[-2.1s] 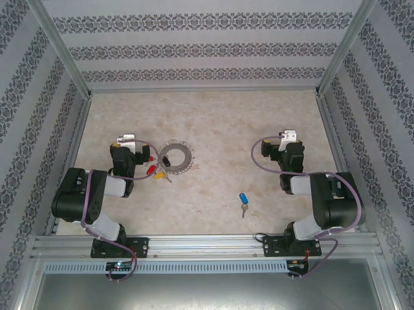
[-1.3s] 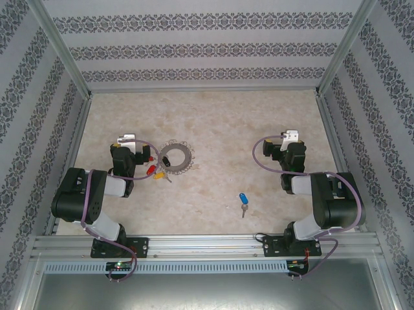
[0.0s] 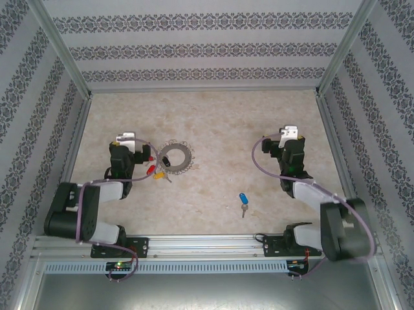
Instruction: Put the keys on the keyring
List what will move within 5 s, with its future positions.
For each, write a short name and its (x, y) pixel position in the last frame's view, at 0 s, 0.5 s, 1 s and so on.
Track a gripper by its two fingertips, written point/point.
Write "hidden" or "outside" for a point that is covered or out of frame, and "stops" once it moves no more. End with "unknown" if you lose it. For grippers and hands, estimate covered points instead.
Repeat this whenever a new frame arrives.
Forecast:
robot's left gripper: (121, 142)/(144, 142) (137, 136)/(160, 135) (151, 153)/(172, 152) (152, 159)/(173, 158) (152, 162)/(173, 161) (160, 167)/(177, 166) (170, 174)/(185, 172) (169, 170)/(179, 169) (168, 169)/(173, 169) stops
robot's right gripper: (269, 136)/(292, 136) (265, 137)/(290, 139) (244, 151)/(267, 150) (235, 154)/(255, 152) (236, 158)/(256, 155) stops

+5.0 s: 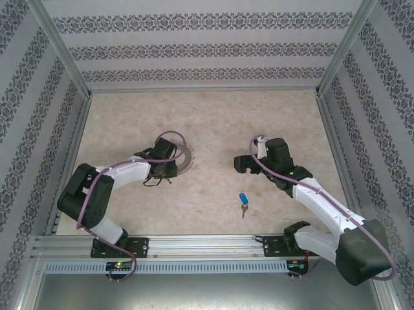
metal keyring disc with tagged keys: (175, 157) (176, 158) (175, 159) (184, 170) (190, 179) (204, 183) (210, 186) (208, 189) (208, 193) (209, 194) (205, 190)
robot's left gripper: (169, 171)/(173, 171) (171, 171)/(171, 171) (170, 165)/(170, 165) (178, 161)/(178, 161) (188, 165)/(188, 165) (198, 166)/(199, 166) (203, 171)/(203, 171) (203, 173)/(203, 173) (203, 174)/(203, 174) stops
robot's right gripper: (237, 159)/(257, 157) (238, 159)/(258, 157) (239, 160)/(259, 157) (234, 161)/(252, 155) (221, 159)/(233, 153) (207, 176)/(209, 170) (212, 178)/(213, 173) (211, 179)/(211, 175) (208, 181)/(208, 178) (206, 182)/(206, 181) (206, 184)/(206, 181)

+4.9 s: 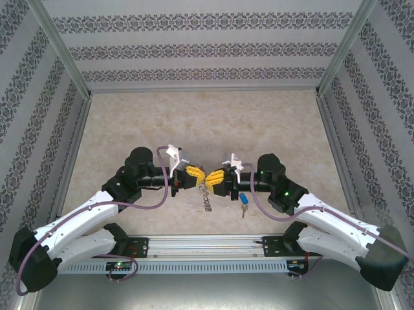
metal keyring disc with tagged keys: (204, 189) (205, 192) (206, 195) (206, 197) (207, 199) (208, 199) (207, 197) (208, 195) (210, 187) (210, 190) (205, 187)
robot's right gripper: (205, 184)/(206, 180) (208, 183)/(208, 180) (206, 183)/(206, 181) (206, 185)/(206, 182) (210, 189)/(211, 181) (208, 187)/(209, 180) (207, 185)/(208, 180) (207, 185)/(208, 184) (212, 179)/(212, 179) (212, 178)/(212, 178) (210, 182)/(210, 182)

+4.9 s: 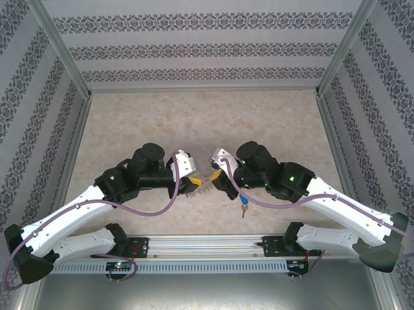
metal keyring disc with tagged keys: (206, 184) (200, 198) (207, 203) (207, 205) (208, 206) (208, 208) (210, 210) (218, 205) (222, 201) (221, 205) (218, 207)
robot's left gripper: (200, 175)/(202, 182) (202, 181)/(203, 186) (205, 183)/(205, 185) (207, 185)/(207, 187) (207, 188)/(207, 189) (207, 189)/(207, 192) (209, 190)/(209, 193) (209, 192)/(209, 194) (209, 194)/(209, 197) (209, 196)/(209, 199) (207, 199)/(207, 200)
robot's right gripper: (211, 180)/(211, 180) (209, 187)/(210, 186) (209, 189)/(209, 188) (209, 189)/(209, 189) (209, 190)/(209, 189) (209, 191)/(209, 190) (211, 192)/(211, 191) (211, 192)/(211, 192) (212, 193)/(212, 192) (211, 193)/(211, 192) (210, 196)/(211, 190)

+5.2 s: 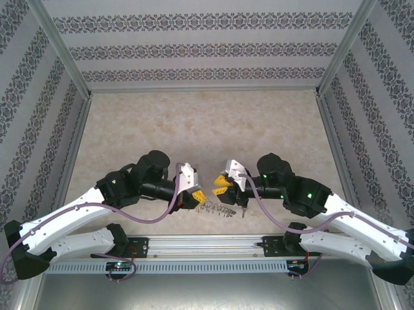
metal keyring disc with tagged keys: (213, 206) (212, 206) (211, 201) (209, 199) (209, 196) (211, 189) (213, 181) (215, 175) (216, 171) (216, 173) (216, 180)
robot's left gripper: (205, 201)/(205, 201) (203, 197)/(203, 197) (202, 192)/(202, 192) (203, 190)/(203, 190) (203, 190)/(203, 190) (205, 183)/(205, 183) (207, 178)/(207, 178) (211, 173)/(211, 173) (212, 170)/(212, 170) stops
robot's right gripper: (213, 192)/(215, 184) (212, 187)/(214, 183) (209, 195)/(215, 179) (212, 200)/(219, 182) (210, 197)/(213, 187) (213, 189)/(213, 188) (216, 183)/(217, 181) (218, 179)/(219, 178) (220, 176)/(220, 175) stops

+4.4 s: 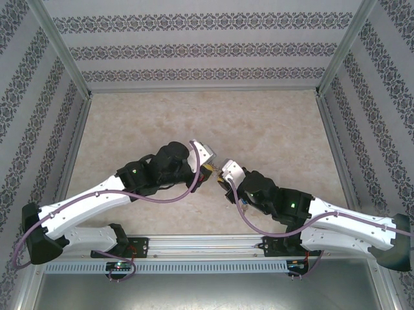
metal keyring disc with tagged keys: (215, 172) (216, 178) (217, 185) (216, 191) (210, 193) (213, 198) (219, 201) (212, 202) (211, 203) (214, 203) (213, 195)
robot's left gripper: (212, 170)/(212, 170) (214, 168)/(214, 169) (216, 171)/(216, 171) (219, 170)/(219, 170) (218, 174)/(218, 174) (217, 176)/(217, 176) (217, 181)/(217, 181) (218, 182)/(218, 182) (220, 183)/(220, 183) (220, 185)/(220, 185) (208, 172)/(210, 179)
robot's right gripper: (219, 176)/(220, 175) (220, 174)/(221, 173) (221, 178)/(222, 177) (213, 189)/(216, 183) (219, 194)/(224, 183) (230, 180)/(234, 173) (219, 189)/(222, 183) (218, 192)/(220, 185) (219, 191)/(221, 185) (218, 188)/(219, 187) (217, 177)/(217, 176)

